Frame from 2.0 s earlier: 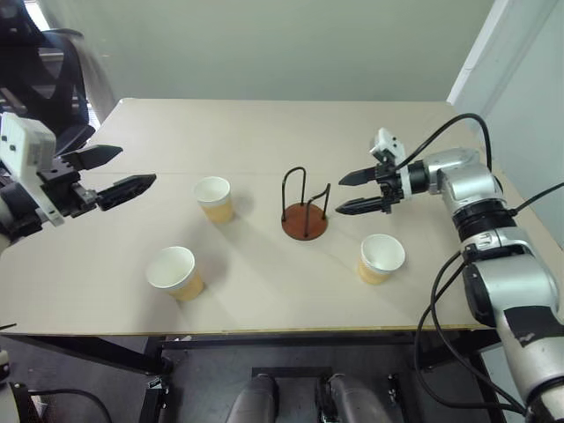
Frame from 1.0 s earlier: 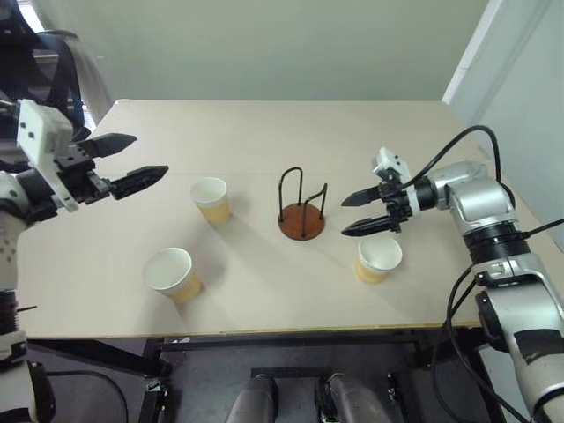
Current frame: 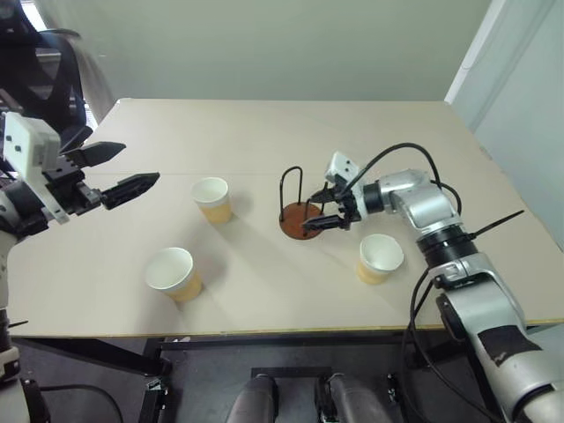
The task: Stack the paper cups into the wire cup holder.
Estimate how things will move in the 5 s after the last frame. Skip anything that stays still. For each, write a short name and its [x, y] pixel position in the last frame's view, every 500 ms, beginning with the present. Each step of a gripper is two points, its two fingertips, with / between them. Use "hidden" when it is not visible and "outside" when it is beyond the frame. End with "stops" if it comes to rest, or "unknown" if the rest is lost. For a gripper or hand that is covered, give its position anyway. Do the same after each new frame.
wire cup holder with wooden base: [304, 210] [303, 206] [298, 207] [287, 227] [283, 229] [285, 225] stops
left gripper: [126, 145]/[159, 174] [126, 145]/[159, 174] [127, 147]/[159, 176] [125, 146]/[157, 176] [124, 145]/[157, 175] [127, 144]/[159, 174] [129, 141]/[161, 172] [159, 160]/[179, 192] [184, 174]/[191, 209] [194, 170]/[200, 206] [188, 172]/[195, 209]
right gripper: [308, 200]/[301, 226] [308, 204]/[304, 212] [306, 206]/[304, 210] [298, 225]/[297, 229] [293, 227]/[293, 232] [292, 212]/[301, 248] [290, 202]/[298, 235] [326, 190]/[335, 225] [381, 213]/[398, 252] [392, 247]/[417, 289] [391, 252]/[417, 287]

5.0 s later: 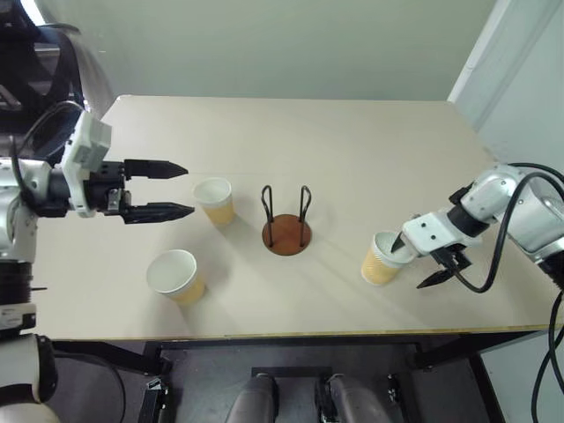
yellow and white paper cup: [387, 258] [389, 250] [365, 213] [337, 185] [309, 156] [295, 165] [293, 171] [295, 176] [290, 185] [284, 219] [284, 219]
left gripper: [188, 172]/[195, 209] [184, 174]/[192, 211] [182, 183]/[188, 220] [190, 191]/[193, 228] [197, 198]/[197, 236] [189, 191]/[190, 230] [183, 188]/[184, 228] [180, 188]/[182, 228] [179, 188]/[181, 229] [178, 188]/[181, 227] [148, 172]/[169, 205]
right gripper: [391, 252]/[417, 287] [402, 253]/[403, 263] [381, 217]/[380, 226] [355, 189]/[353, 199] [329, 160]/[327, 172] [314, 168]/[312, 179] [310, 175]/[309, 186] [312, 180]/[312, 190] [303, 179]/[308, 196] [279, 167]/[308, 212] [313, 133]/[326, 182]

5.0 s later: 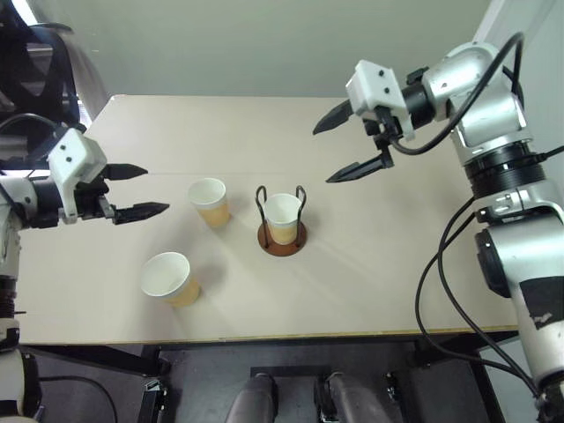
yellow and white paper cup: [212, 200] [212, 200] [212, 200] [212, 200] [212, 200] [213, 200] [214, 200] [203, 201] [192, 193] [212, 159] [232, 140]
left gripper: [148, 172]/[169, 205] [155, 156]/[167, 197] [166, 171]/[171, 211] [176, 186]/[175, 225] [182, 190]/[179, 229] [196, 177]/[192, 216] [209, 184]/[206, 219] [199, 198]/[198, 217] [190, 203]/[192, 209] [209, 167]/[212, 176] [226, 148]/[231, 158]
right gripper: [313, 133]/[326, 182] [337, 133]/[344, 176] [343, 126]/[348, 169] [349, 119]/[353, 161] [354, 115]/[357, 156] [355, 115]/[359, 155] [356, 114]/[359, 154] [359, 117]/[361, 157] [361, 123]/[363, 163] [370, 138]/[374, 177] [376, 148]/[381, 187]

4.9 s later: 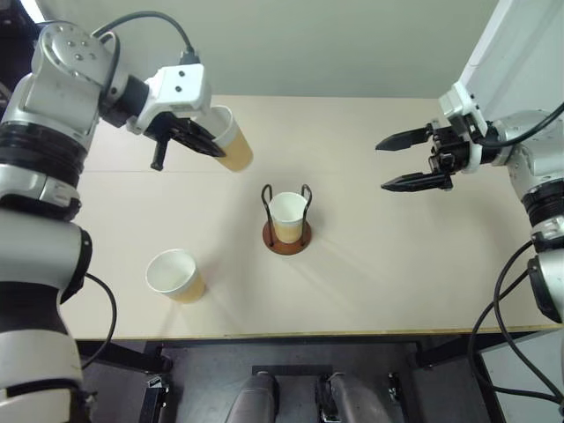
yellow and white paper cup: [226, 137] [256, 149] [285, 165] [287, 169] [288, 190] [290, 211] [287, 211] stops
left gripper: [220, 146]/[226, 156] [251, 157]/[255, 167] [279, 172]/[282, 182] [280, 176]/[283, 186] [285, 184]/[282, 198] [286, 156]/[271, 197] [227, 203]/[202, 249] [179, 243]/[146, 293] [168, 251]/[135, 303] [156, 259]/[124, 313] [159, 273]/[135, 320]
right gripper: [375, 148]/[381, 187] [379, 149]/[384, 187] [382, 150]/[387, 188] [382, 148]/[388, 187] [383, 145]/[388, 183] [384, 145]/[389, 183] [383, 143]/[387, 182] [380, 145]/[386, 185] [372, 157]/[382, 197] [365, 168]/[378, 209] [362, 171]/[375, 211]

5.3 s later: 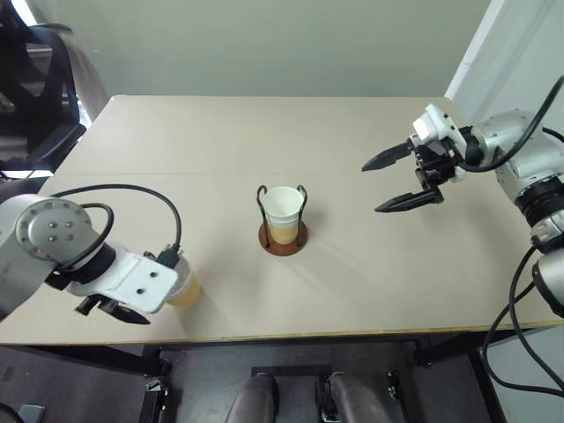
yellow and white paper cup: [172, 278] [192, 234] [215, 179] [240, 148] [263, 150] [281, 157] [281, 172] [279, 182] [283, 196] [284, 206] [281, 206]
left gripper: [167, 284]/[150, 323] [178, 247]/[175, 256] [201, 184]/[201, 191] [226, 151]/[227, 158] [249, 151]/[250, 159] [267, 158]/[268, 165] [266, 172]/[266, 179] [263, 182]/[263, 189] [263, 175]/[254, 195] [258, 144]/[247, 183] [196, 106]/[210, 149]
right gripper: [361, 170]/[375, 210] [358, 162]/[369, 202] [357, 151]/[366, 191] [362, 140]/[369, 180] [369, 133]/[376, 174] [372, 135]/[379, 176] [372, 136]/[379, 177] [372, 136]/[379, 177] [371, 137]/[377, 179] [371, 133]/[376, 174] [379, 121]/[375, 158]

